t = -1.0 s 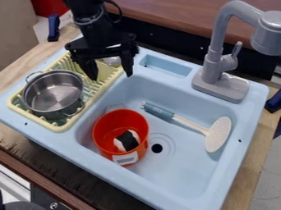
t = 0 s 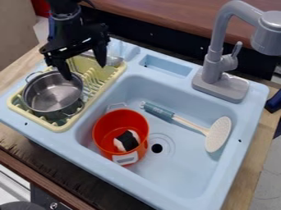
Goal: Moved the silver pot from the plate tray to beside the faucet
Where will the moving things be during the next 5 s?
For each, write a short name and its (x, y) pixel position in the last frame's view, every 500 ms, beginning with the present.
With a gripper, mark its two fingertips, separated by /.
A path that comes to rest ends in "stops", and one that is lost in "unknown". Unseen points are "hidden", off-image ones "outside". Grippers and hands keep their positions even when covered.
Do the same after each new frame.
silver pot: (54, 95) (54, 95) (54, 95) (54, 97) (55, 97) (65, 84) (90, 76) (124, 67) (143, 63) (156, 63) (158, 65)
black robot gripper: (69, 79)/(103, 66) (71, 84)/(100, 69) (65, 92)/(89, 75) (75, 93)/(86, 85) (79, 93)/(83, 88) (89, 81)/(92, 77) (111, 69)/(113, 65) (138, 55)/(140, 51) (156, 52)/(157, 47) (167, 53)/(168, 48) (169, 57)/(170, 52)

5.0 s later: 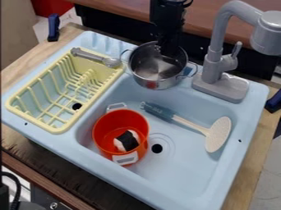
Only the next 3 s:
silver pot: (158, 65) (161, 60) (164, 59) stops
black robot gripper: (169, 57)/(170, 52) (172, 51)/(173, 46) (173, 61)/(177, 49) (166, 59)/(181, 39) (155, 64)/(175, 42) (138, 79)/(166, 57) (122, 94)/(156, 71)

